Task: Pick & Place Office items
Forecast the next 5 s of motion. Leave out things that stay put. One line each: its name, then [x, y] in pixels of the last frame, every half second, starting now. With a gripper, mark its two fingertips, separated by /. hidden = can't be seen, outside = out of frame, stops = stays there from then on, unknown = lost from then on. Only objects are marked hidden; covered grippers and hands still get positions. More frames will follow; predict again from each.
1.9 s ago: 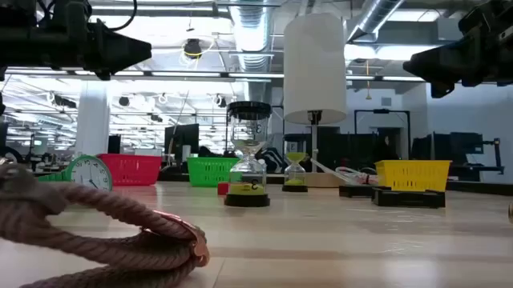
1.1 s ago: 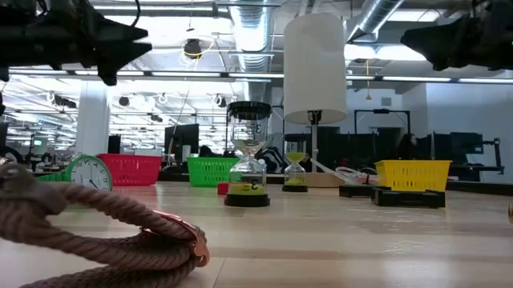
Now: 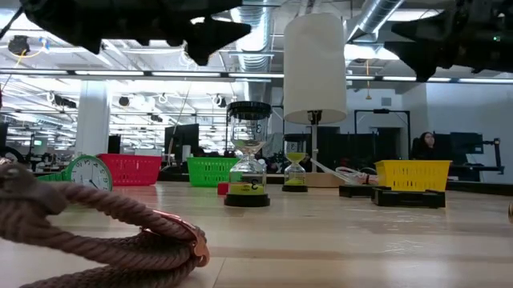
hourglass marked 3 with black caps: [248, 154] [248, 154] [248, 154] [249, 154] [254, 155] [252, 142] [248, 125] [244, 109] [206, 94] [166, 108] [139, 135]
robot's left gripper: [253, 29]/[244, 2] [269, 65]/[261, 39] [271, 94]/[264, 74] [270, 112]/[265, 94] [268, 123]/[266, 109] [268, 122]/[267, 109] [268, 120]/[267, 109] [249, 82]/[251, 73] [211, 70]/[217, 65] [165, 97]/[175, 96] [136, 120]/[150, 119]
robot's right gripper: [388, 33]/[380, 49] [363, 45]/[355, 62] [319, 63]/[315, 75] [305, 70]/[304, 81] [303, 74]/[304, 84] [303, 74]/[304, 83] [303, 74]/[304, 84] [303, 74]/[304, 84] [304, 70]/[304, 81] stops

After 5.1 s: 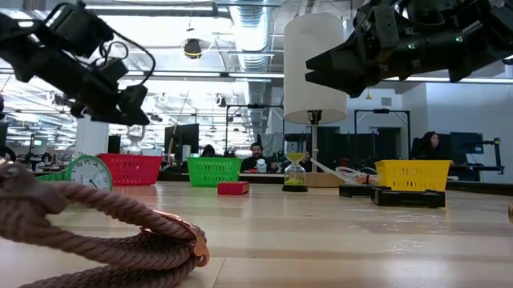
hourglass marked 3 with black caps: [135, 142] [131, 154] [130, 158] stops
hourglass with yellow sand: [295, 162] [295, 162] [295, 162] [295, 162] [295, 162] [295, 162] [295, 162] [295, 162] [292, 159] [280, 141] [259, 111]
robot's left gripper: [133, 125]/[148, 124] [127, 132]/[143, 129] [127, 143]/[143, 142] [128, 137]/[148, 135] [149, 102]/[164, 92] [166, 69]/[171, 50] [166, 69]/[171, 51] [166, 69]/[171, 51] [169, 65]/[171, 45] [189, 62]/[188, 38] [228, 96]/[233, 80]
robot's right gripper: [306, 67]/[305, 78] [303, 71]/[303, 81] [293, 56]/[295, 67] [295, 60]/[296, 72] [295, 70]/[296, 80] [269, 121]/[277, 125] [277, 138]/[287, 138] [281, 143]/[290, 144] [280, 141]/[288, 141] [265, 118]/[274, 121] [244, 79]/[254, 85]

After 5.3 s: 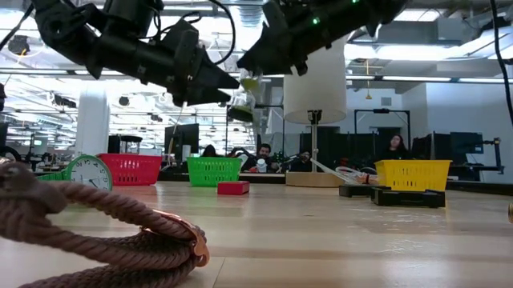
hourglass with yellow sand: [247, 93] [243, 89] [238, 85] [239, 103] [248, 153] [247, 175] [244, 177] [244, 177] [244, 177] [250, 177] [254, 176]
robot's left gripper: [232, 97]/[239, 86] [239, 85]/[246, 71] [243, 75]/[250, 62] [244, 74]/[250, 63] [243, 83]/[246, 76] [236, 102]/[239, 94] [230, 109]/[234, 104] [217, 132]/[220, 130] [220, 156]/[224, 159] [230, 174]/[234, 179] [230, 175]/[232, 178]
robot's right gripper: [238, 64]/[247, 72] [227, 47]/[237, 57] [223, 49]/[233, 60] [223, 49]/[233, 60] [244, 82]/[250, 85] [281, 133]/[287, 130] [274, 128]/[282, 126] [273, 126]/[281, 125] [264, 119]/[273, 119] stops

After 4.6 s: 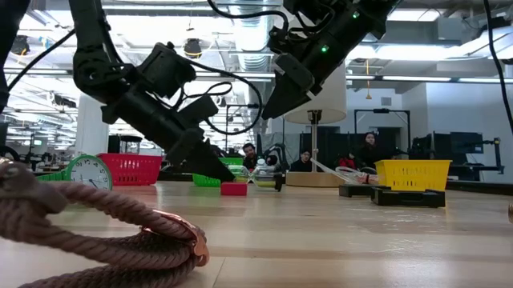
hourglass with yellow sand: [252, 177] [255, 176] [231, 156] [206, 136] [162, 124] [119, 128] [102, 149] [103, 155] [110, 157] stops
red plastic basket: [129, 170] [129, 170] [129, 170] [129, 170] [129, 170] [129, 170] [121, 170] [115, 170] stops
robot's left gripper: [231, 176]/[233, 180] [230, 176]/[231, 179] [229, 175]/[231, 177] [196, 137]/[195, 138] [147, 98]/[144, 99] [99, 111]/[93, 112] [96, 129]/[87, 130] [96, 134]/[85, 137] [99, 130]/[88, 133] [106, 103]/[98, 107] [149, 76]/[149, 74]
robot's right gripper: [263, 118]/[271, 117] [263, 118]/[271, 118] [263, 118]/[271, 118] [263, 118]/[271, 118] [259, 115]/[268, 115] [258, 110]/[264, 114] [258, 108]/[263, 112] [258, 108]/[263, 112] [250, 99]/[256, 105] stops

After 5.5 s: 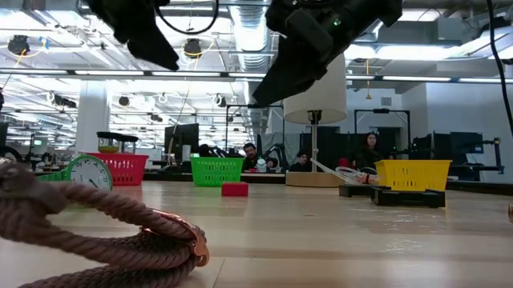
robot's left gripper: [179, 70]/[178, 62] [182, 94]/[182, 87] [185, 91]/[184, 83] [186, 89]/[186, 82] [186, 89]/[186, 81] [186, 87]/[186, 80] [186, 87]/[186, 79] [185, 88]/[187, 78] [187, 93]/[193, 77] [210, 113]/[217, 100] [206, 71]/[208, 54]
robot's right gripper: [257, 99]/[260, 105] [278, 105]/[275, 109] [250, 118]/[254, 121] [227, 166]/[224, 162] [250, 155]/[228, 146] [252, 180]/[222, 166] [254, 194]/[225, 179] [292, 123]/[266, 118] [324, 105]/[310, 111] [292, 100]/[276, 102] [255, 85]/[242, 83]

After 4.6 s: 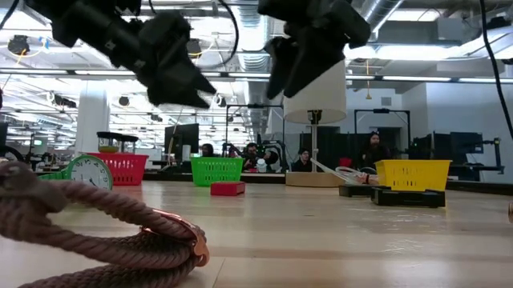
small flat red box: [228, 189] [228, 189] [227, 189] [227, 189] [218, 188] [212, 187] [209, 187] [200, 186] stops
robot's left gripper: [211, 105]/[216, 92] [205, 67]/[206, 51] [194, 63]/[193, 49] stops
robot's right gripper: [285, 97]/[268, 98] [253, 86]/[242, 84] [245, 139]/[228, 130] [243, 175]/[216, 158] [235, 194]/[208, 177] [234, 180]/[209, 171] [224, 162]/[207, 161] [211, 183]/[196, 179] [200, 156]/[186, 152] [203, 179]/[190, 174] [215, 185]/[200, 182]

